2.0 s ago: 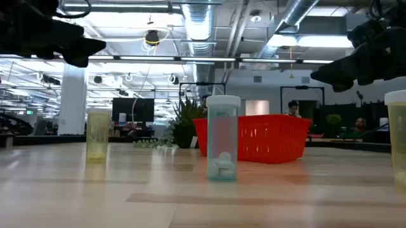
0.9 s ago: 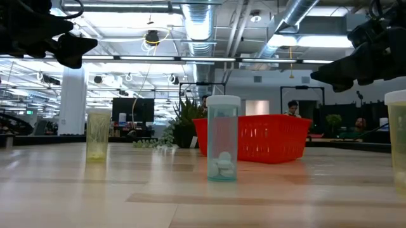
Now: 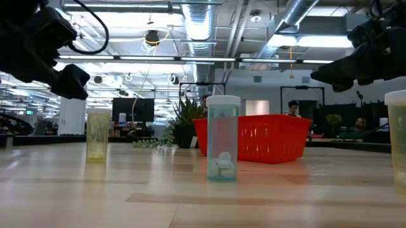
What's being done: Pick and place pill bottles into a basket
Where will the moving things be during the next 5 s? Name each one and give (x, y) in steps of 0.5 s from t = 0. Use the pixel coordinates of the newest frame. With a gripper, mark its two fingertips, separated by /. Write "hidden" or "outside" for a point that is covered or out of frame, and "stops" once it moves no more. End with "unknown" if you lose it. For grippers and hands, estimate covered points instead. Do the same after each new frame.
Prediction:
yellow pill bottle with pale pills: (98, 136) (98, 136) (98, 136) (98, 136) (105, 132) (167, 87) (202, 96) (207, 108) hidden hidden hidden
robot's left gripper: (86, 99)/(58, 86) (96, 118)/(64, 113) (112, 125)/(78, 121) (117, 125)/(87, 121) (117, 120)/(104, 118) (174, 76)/(168, 73) (205, 87)/(201, 86) (210, 96)/(207, 95) (220, 105)/(217, 105) (230, 123)/(227, 123) (232, 122)/(228, 123)

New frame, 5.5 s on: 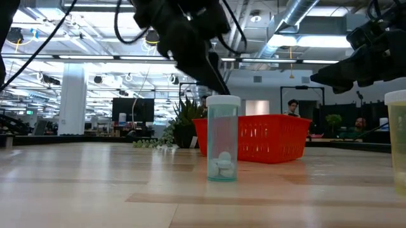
teal pill bottle with white pills: (223, 138) (223, 138) (223, 138) (223, 138) (223, 138) (224, 138) (231, 136) (241, 125) (252, 119) hidden hidden
robot's left gripper: (229, 93)/(222, 90) (200, 68)/(173, 59) (219, 57)/(190, 42) (224, 98)/(191, 89) (245, 102)/(218, 93) (247, 125)/(222, 121) (241, 125)/(228, 123) (256, 94)/(248, 90) (259, 86)/(258, 83) (263, 125)/(264, 124) (263, 128)/(264, 126)

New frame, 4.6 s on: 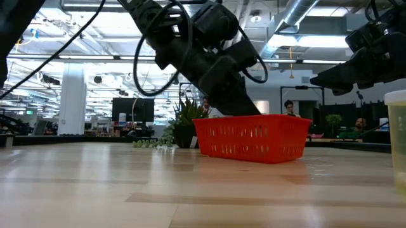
yellow pill bottle with white cap: (405, 141) (405, 141) (405, 141) (405, 141) (405, 141) (405, 141) (405, 141) (405, 141) (405, 141) (393, 138) (343, 115)
robot's left gripper: (264, 127)/(264, 127) (263, 128)/(264, 125) (268, 80)/(268, 72) (277, 36)/(262, 15) (333, 76)/(331, 62) (385, 99)/(399, 85) (396, 86)/outside outside outside (405, 104)/outside (330, 73)/(332, 68)

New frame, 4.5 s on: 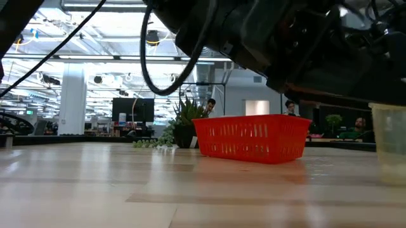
yellow pill bottle with white cap: (393, 138) (343, 115) (292, 93) (282, 99) (282, 110) hidden hidden hidden hidden hidden hidden
robot's left gripper: (405, 104)/outside (330, 73)/(332, 68) (294, 66)/(294, 63) (291, 81)/(292, 78) (288, 93)/(290, 91) (282, 100)/(285, 98) (279, 101)/(282, 99) (239, 68)/(227, 60) (141, 69)/(120, 62) (69, 88)/(39, 80) (0, 95)/outside

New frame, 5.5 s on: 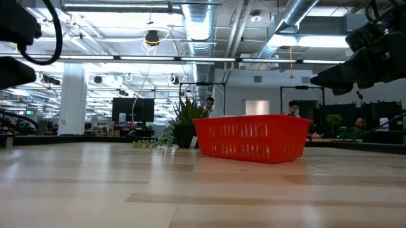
pink pill bottle: hidden hidden (0, 122) (133, 95) (183, 78) (201, 85) (221, 99) (225, 99) hidden hidden (240, 126)
robot's left gripper: outside outside outside (144, 85)/(141, 84) (188, 72)/(188, 70) (210, 73)/(209, 71) (231, 93)/(231, 93) (237, 89)/(236, 88) (244, 120)/(243, 120) (253, 118)/(251, 119) (256, 109)/(252, 111)

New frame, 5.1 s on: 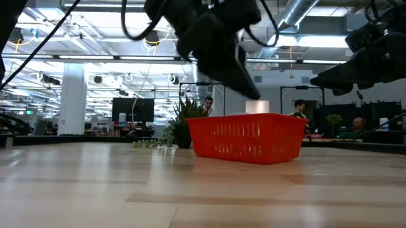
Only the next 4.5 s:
yellow pill bottle with red pills: hidden hidden hidden hidden hidden hidden (15, 132) (65, 117) (149, 92) (233, 67)
robot's left gripper: (259, 99)/(255, 99) (214, 70)/(199, 60) (130, 52)/(89, 41) outside (16, 63)/outside (19, 108)/outside (7, 117)/outside (136, 111)/(118, 113) (210, 95)/(206, 98) (238, 58)/(237, 58)

